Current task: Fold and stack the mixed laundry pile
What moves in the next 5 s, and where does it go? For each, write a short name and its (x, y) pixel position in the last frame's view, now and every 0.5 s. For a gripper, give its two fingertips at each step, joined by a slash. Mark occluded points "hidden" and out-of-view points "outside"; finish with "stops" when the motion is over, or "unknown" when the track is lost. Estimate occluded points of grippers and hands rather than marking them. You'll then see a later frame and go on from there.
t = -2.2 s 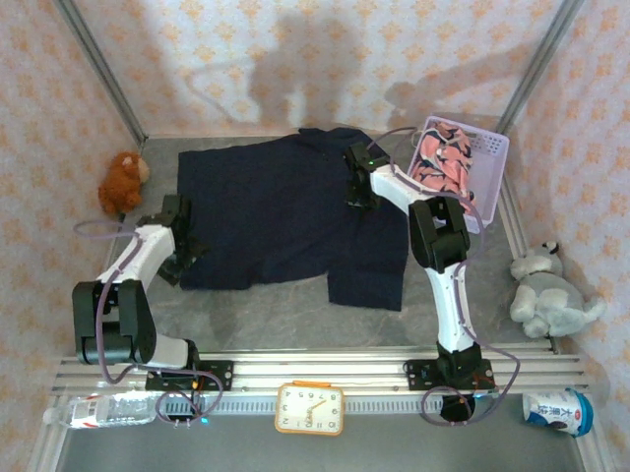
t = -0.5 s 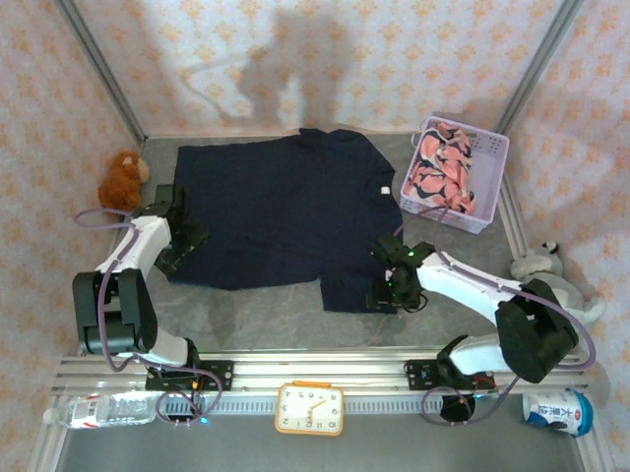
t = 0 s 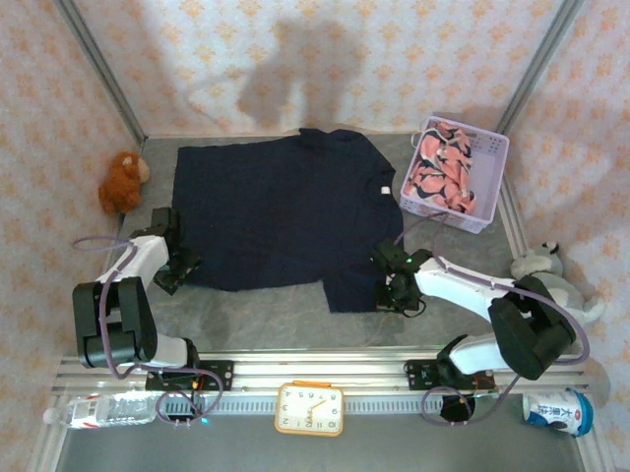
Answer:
navy blue t-shirt: (288, 216) (286, 216) (284, 203) (281, 191) (280, 186) (281, 185) (275, 191) (266, 202) stops
robot's left gripper: (175, 286)/(192, 268) (183, 284)/(184, 283) (178, 254)/(178, 254) (177, 229)/(177, 229) (175, 209)/(190, 190) (193, 207)/(200, 200) (203, 222)/(209, 216) (181, 243)/(188, 237) stops
robot's right gripper: (388, 308)/(388, 308) (382, 298)/(382, 298) (366, 232)/(366, 232) (360, 181)/(360, 181) (349, 149)/(373, 157) (365, 189)/(375, 191) (363, 205)/(373, 207) (357, 232)/(374, 234) (388, 234)/(405, 237) (375, 245)/(387, 245) (397, 236)/(397, 236)

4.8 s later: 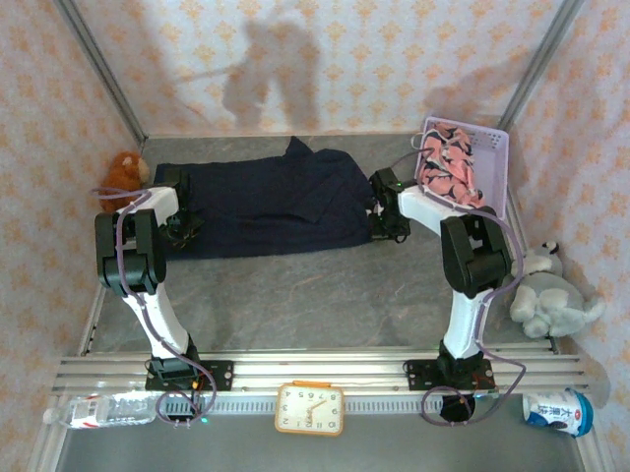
navy blue t-shirt: (264, 205) (264, 205) (264, 204) (264, 204) (265, 204) (266, 204) (280, 224) (286, 236) (290, 243) stops
robot's left gripper: (180, 244)/(188, 238) (179, 246)/(189, 239) (182, 249)/(197, 235) (188, 254)/(201, 242) (189, 249)/(204, 236) (225, 239)/(238, 229) (236, 272)/(249, 263) (242, 278)/(261, 264) (262, 273)/(262, 273) stops
robot's right gripper: (384, 238)/(384, 238) (393, 231)/(400, 232) (373, 238)/(383, 242) (386, 237)/(386, 237) (382, 226)/(391, 226) (356, 230)/(365, 231) (377, 255)/(386, 256) (369, 257)/(383, 259) (338, 260)/(351, 262) (338, 248)/(338, 249) (338, 251)/(351, 254)

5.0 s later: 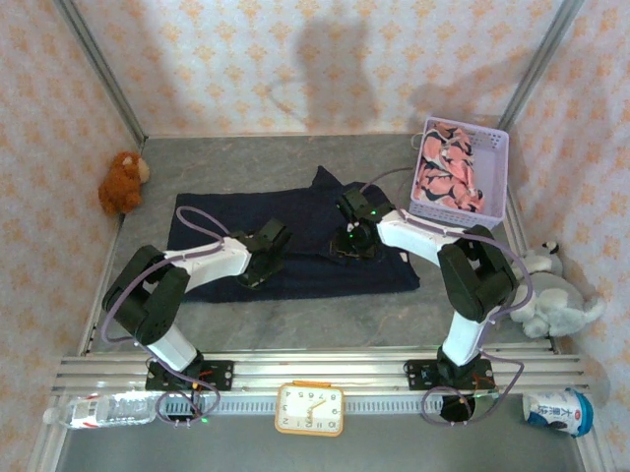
navy blue t-shirt: (290, 243) (290, 243) (290, 243) (288, 243) (291, 250) (292, 256) (292, 256) (293, 256) (294, 256) (294, 256) (283, 264)
robot's left gripper: (264, 272)/(264, 272) (264, 272)/(264, 272) (264, 273)/(264, 273) (262, 275)/(263, 274) (245, 287)/(260, 280) (236, 298)/(261, 285) (202, 279)/(202, 279) (177, 267)/(177, 267) (168, 251)/(174, 247) (211, 278)/(214, 275) (200, 286)/(204, 283)
robot's right gripper: (338, 252)/(351, 254) (343, 259)/(346, 260) (336, 231)/(336, 231) (313, 205)/(332, 206) (357, 261)/(376, 262) (376, 279)/(397, 281) (370, 255)/(388, 257) (375, 266)/(391, 269) (375, 266)/(391, 268) (372, 250)/(388, 253) (363, 271)/(379, 273)

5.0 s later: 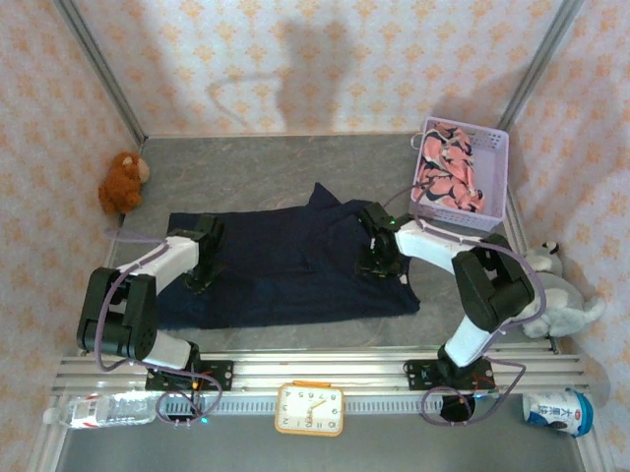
navy blue t-shirt: (283, 264) (282, 265) (282, 265) (285, 258) (287, 253) (285, 256) (274, 265) (270, 267) (267, 269) stops
robot's left gripper: (201, 286)/(204, 283) (209, 236)/(223, 226) (225, 250)/(239, 241) (226, 250)/(239, 242) (225, 251)/(239, 242) (225, 250)/(239, 242) (221, 242)/(236, 235) stops
robot's right gripper: (364, 271)/(380, 273) (344, 203)/(362, 206) (324, 190)/(336, 191) (328, 185)/(328, 185) (323, 175)/(338, 175) (362, 190)/(362, 190) (365, 238)/(371, 239) (354, 223)/(365, 224) (359, 217)/(359, 217) (330, 271)/(342, 268) (345, 229)/(352, 231)

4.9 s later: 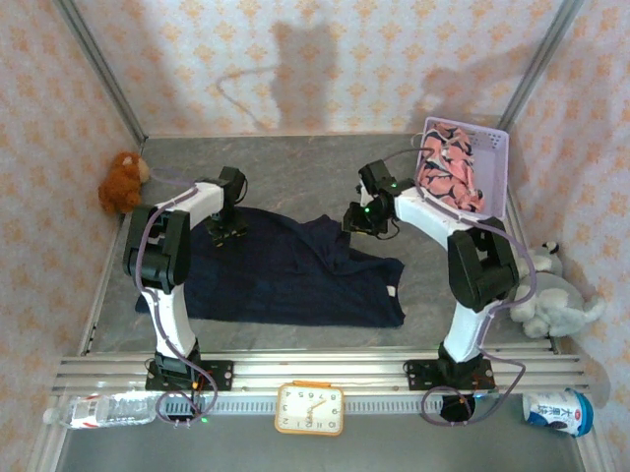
navy blue t-shirt: (264, 271) (265, 270) (271, 265) (279, 260) (279, 262) (290, 269) (290, 269) (290, 269) (291, 269) (292, 264) (297, 240)
robot's left gripper: (220, 243)/(235, 236) (220, 244)/(236, 237) (220, 245)/(236, 238) (220, 245)/(235, 238) (218, 253)/(234, 245) (209, 228)/(230, 212) (174, 220)/(194, 204) (162, 227)/(181, 211) (167, 223)/(182, 210) (186, 211)/(186, 211) (183, 195)/(183, 195)
robot's right gripper: (347, 229)/(357, 231) (343, 234)/(347, 236) (355, 166)/(357, 166) (354, 205)/(364, 207) (366, 216)/(379, 221) (370, 210)/(388, 216) (355, 180)/(372, 184) (361, 186)/(361, 186) (362, 187)/(362, 187) (362, 186)/(362, 186) (376, 153)/(376, 153)

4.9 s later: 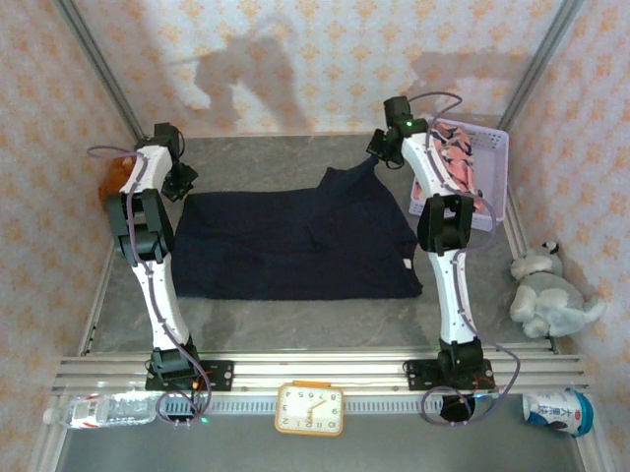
navy blue t-shirt: (297, 239) (295, 245) (288, 261) stops
robot's left gripper: (184, 195)/(184, 195) (175, 209)/(175, 209) (161, 242)/(168, 235) (185, 256)/(204, 237) (222, 274)/(241, 256) (223, 276)/(243, 257) (230, 265)/(249, 247) (233, 262)/(254, 247) (242, 245)/(254, 237) (240, 254)/(252, 246) (239, 254)/(253, 245)
robot's right gripper: (376, 154)/(376, 154) (377, 172)/(377, 172) (386, 236)/(393, 239) (373, 245)/(389, 249) (338, 232)/(349, 233) (347, 243)/(348, 243) (339, 288)/(347, 287) (363, 236)/(377, 237) (389, 217)/(402, 221) (393, 225)/(393, 225) (398, 228)/(402, 229)

